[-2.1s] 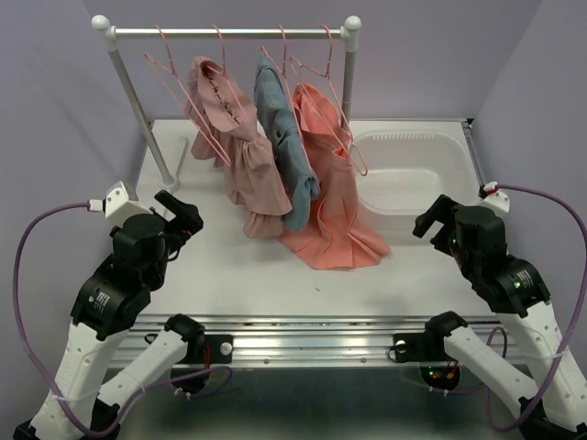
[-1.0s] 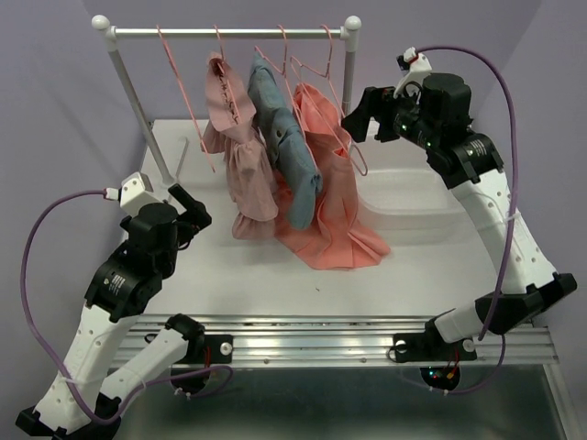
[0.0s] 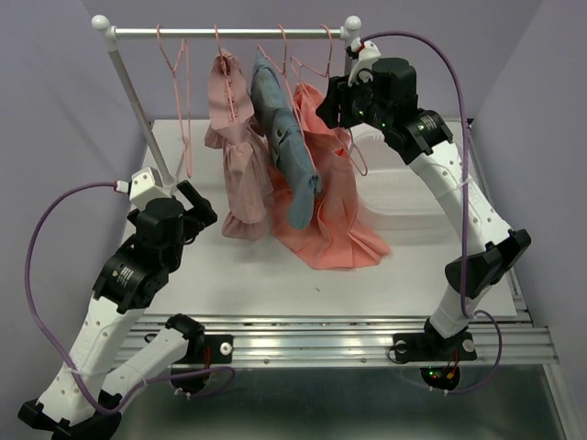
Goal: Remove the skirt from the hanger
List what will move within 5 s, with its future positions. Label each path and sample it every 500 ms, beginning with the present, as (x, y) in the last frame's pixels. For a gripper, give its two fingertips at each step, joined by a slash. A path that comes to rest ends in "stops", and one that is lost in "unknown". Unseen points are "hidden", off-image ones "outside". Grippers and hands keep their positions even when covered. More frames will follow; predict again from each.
salmon pleated skirt: (327, 192) (327, 191) (326, 187) (326, 182) (335, 217) (339, 252) (336, 270) stops
pink wire hanger: (328, 103) (326, 101) (328, 92) (339, 89) (367, 149) (388, 212) (381, 264) (376, 273) stops
robot's left gripper: (176, 218)/(208, 202) (176, 219)/(208, 202) (175, 217)/(207, 201) (176, 216)/(208, 200) (191, 210)/(223, 200) (234, 222)/(262, 222) (280, 256)/(305, 263) (304, 248)/(329, 255) (310, 241)/(326, 245) (316, 246)/(320, 247) (316, 245)/(316, 245)
robot's right gripper: (316, 111)/(332, 105) (325, 103)/(325, 103) (328, 92)/(328, 92) (340, 84)/(340, 84) (364, 139)/(364, 139) (382, 209)/(382, 209) (376, 259)/(376, 259) (368, 268)/(368, 268) stops

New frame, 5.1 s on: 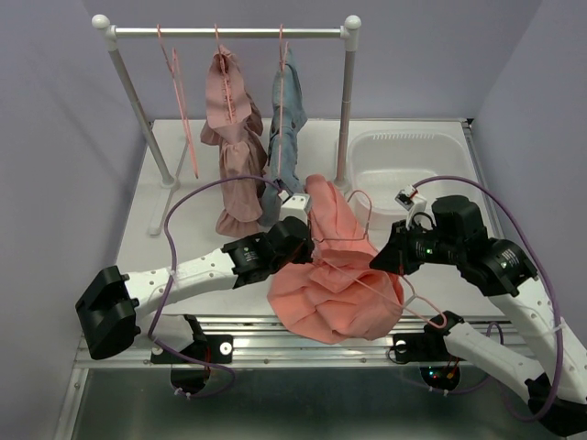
pink wire hanger: (374, 269) (377, 271) (394, 250) (401, 215) (405, 193) (413, 184) (421, 179) (421, 171) (424, 162) (395, 170) (359, 156)
dusty pink ruffled skirt: (235, 146) (236, 138) (236, 138) (234, 144) (235, 147) (235, 148) (235, 149) (244, 149) stops
robot's left gripper: (312, 244)/(312, 244) (298, 235)/(298, 235) (297, 238)/(297, 238) (306, 246)/(334, 254) (355, 274)/(376, 296) (395, 279)/(401, 286) (392, 281)/(392, 281) (397, 298)/(397, 298) (374, 289)/(374, 289) (333, 276)/(333, 276) (328, 273)/(328, 273)
robot's right gripper: (369, 265)/(369, 265) (376, 269)/(376, 269) (389, 255)/(389, 255) (394, 218)/(394, 218) (405, 194)/(405, 194) (407, 190)/(407, 190) (414, 183)/(414, 183) (416, 173)/(416, 173) (412, 169)/(412, 169) (385, 181)/(385, 181) (358, 159)/(358, 159)

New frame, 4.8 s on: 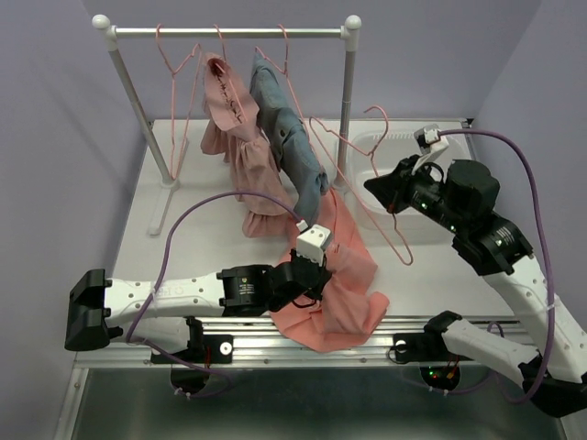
salmon pleated skirt: (332, 279) (332, 279) (332, 279) (332, 279) (332, 279) (332, 278) (339, 257) (422, 190) (387, 154) (388, 170) (386, 170)
pink wire hanger: (366, 179) (350, 132) (337, 101) (331, 97) (332, 98) (336, 99) (331, 96) stops
dusty pink ruffled skirt: (245, 148) (241, 149) (239, 149) (241, 147) (236, 148) (238, 148) (236, 146) (234, 147) stops
robot's left gripper: (328, 274)/(328, 274) (327, 273)/(327, 273) (328, 273)/(328, 273) (330, 272)/(330, 272) (330, 271)/(330, 271) (332, 268)/(332, 268) (365, 236)/(365, 236) (434, 100)/(434, 100) (422, 56)/(422, 56) (422, 103)/(422, 103) (418, 102)/(418, 102)
robot's right gripper: (366, 181)/(366, 181) (351, 132)/(351, 132) (337, 93)/(337, 93) (327, 92)/(327, 92) (330, 93)/(332, 93) (328, 107)/(361, 104) (418, 156)/(449, 174) (451, 180)/(480, 204) (455, 186)/(486, 208) (433, 188)/(465, 206) (432, 188)/(464, 206)

